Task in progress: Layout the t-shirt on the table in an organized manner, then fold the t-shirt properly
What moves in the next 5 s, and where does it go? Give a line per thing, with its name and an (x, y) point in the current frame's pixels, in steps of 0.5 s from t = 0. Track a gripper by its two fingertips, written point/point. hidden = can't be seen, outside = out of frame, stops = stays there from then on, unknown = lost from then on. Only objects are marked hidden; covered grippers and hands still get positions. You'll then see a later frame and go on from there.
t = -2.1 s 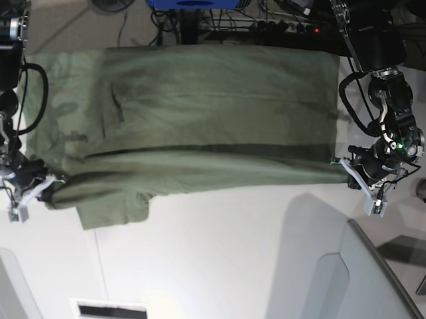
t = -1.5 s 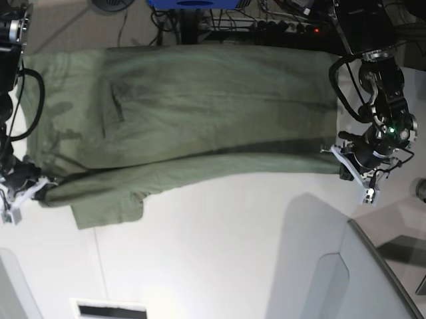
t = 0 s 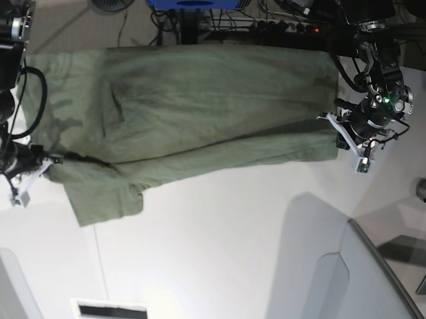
robot's left gripper: (341, 145)/(340, 145) (340, 141)/(338, 141) (340, 145)/(339, 144) (340, 144)/(339, 144) (340, 144)/(339, 144) (338, 138)/(336, 138) (341, 143)/(340, 142) (351, 175)/(349, 174) (352, 175)/(350, 175) (351, 167)/(349, 167) (354, 164)/(352, 163)
robot's right gripper: (50, 170)/(50, 170) (54, 169)/(53, 169) (57, 179)/(47, 178) (63, 190)/(48, 188) (62, 185)/(50, 183) (56, 184)/(55, 184) (55, 206)/(54, 206) (60, 217)/(59, 217) (67, 216)/(66, 216) (69, 195)/(68, 195) (81, 213)/(80, 213)

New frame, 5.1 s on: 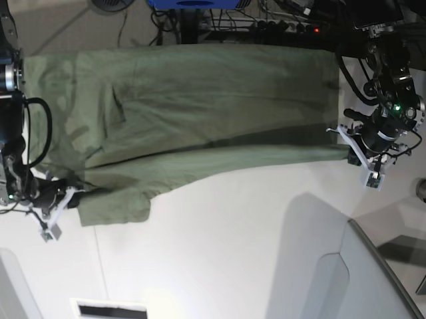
green t-shirt: (172, 116) (172, 112) (173, 109) (174, 106) (173, 105) (173, 103) (173, 103) (173, 103) (174, 105) (177, 113) (181, 120)
robot's left gripper: (353, 161)/(351, 160) (353, 157)/(351, 156) (360, 151)/(358, 150) (355, 144)/(353, 144) (374, 156)/(373, 155) (363, 132)/(361, 131) (350, 126)/(348, 125) (348, 123)/(347, 123) (348, 123)/(347, 123) (348, 124)/(347, 123) (356, 159)/(354, 158)
robot's right gripper: (80, 205)/(79, 205) (76, 179)/(75, 179) (55, 169)/(55, 169) (40, 169)/(39, 169) (44, 170)/(43, 170) (44, 159)/(44, 159) (49, 149)/(40, 152) (78, 177)/(55, 185) (81, 181)/(61, 185) (87, 175)/(78, 176) (76, 219)/(76, 219)

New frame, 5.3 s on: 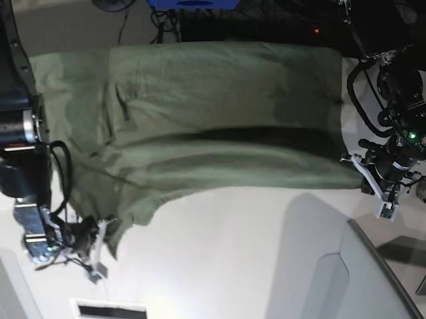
green t-shirt: (183, 125) (182, 122) (181, 119) (176, 113) (180, 106) (180, 105) stops
robot's left gripper: (367, 189)/(365, 188) (363, 169)/(362, 168) (355, 160)/(354, 160) (350, 155)/(348, 155) (346, 141)/(345, 141) (329, 134)/(328, 134) (332, 135)/(331, 134) (334, 136)/(333, 136) stops
robot's right gripper: (108, 238)/(107, 239) (111, 243)/(111, 243) (89, 209)/(88, 209) (72, 200)/(71, 201) (58, 178)/(58, 178) (63, 169)/(62, 170) (58, 155)/(57, 155) (61, 155)/(60, 155) (56, 144)/(55, 145) (63, 143)/(62, 144) (59, 137)/(58, 137)

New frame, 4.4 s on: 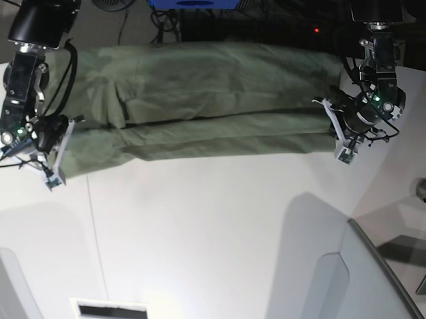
robot's right gripper: (62, 147)/(61, 148) (60, 135)/(59, 135) (66, 128)/(65, 129) (71, 121)/(70, 121) (77, 110)/(75, 110) (86, 104)/(85, 104) (80, 113)/(53, 118) (58, 162)/(58, 162) (49, 157)/(48, 157) (31, 179)/(31, 179) (49, 175)/(49, 175)

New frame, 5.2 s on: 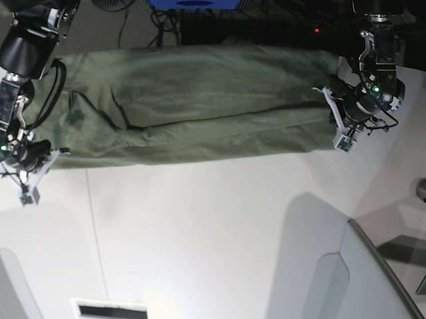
green t-shirt: (178, 105) (178, 105) (178, 105) (178, 104) (179, 102) (178, 104) (175, 113) (175, 129) stops
robot's left gripper: (335, 122)/(333, 122) (340, 119)/(332, 112) (332, 146)/(332, 146) (312, 117)/(311, 117) (320, 107)/(320, 106) (320, 114)/(320, 114) (318, 137)/(318, 137) (316, 159)/(316, 159) (377, 161)/(348, 160) (364, 123)/(336, 127) (334, 136)/(308, 142)
robot's right gripper: (51, 173)/(51, 173) (60, 164)/(60, 164) (60, 164)/(60, 164) (60, 163)/(60, 164) (60, 164)/(59, 164) (64, 152)/(64, 152) (58, 163)/(57, 163) (47, 181)/(47, 181) (39, 193)/(34, 193) (65, 149)/(47, 151) (64, 144)/(47, 145)

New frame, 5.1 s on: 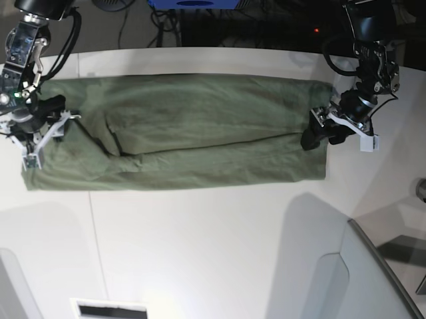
green t-shirt: (174, 132) (174, 133) (173, 134) (172, 135) (176, 134) (179, 133) (174, 133) (167, 133) (166, 133) stops
robot's left gripper: (331, 137)/(306, 143) (328, 137)/(303, 144) (319, 137)/(308, 142) (310, 143)/(308, 143) (351, 148)/(349, 148) (292, 148)/(289, 147) (237, 157)/(234, 156) (203, 160)/(201, 159) (195, 158)/(192, 156) (178, 153)/(169, 147) (156, 163)/(142, 154)

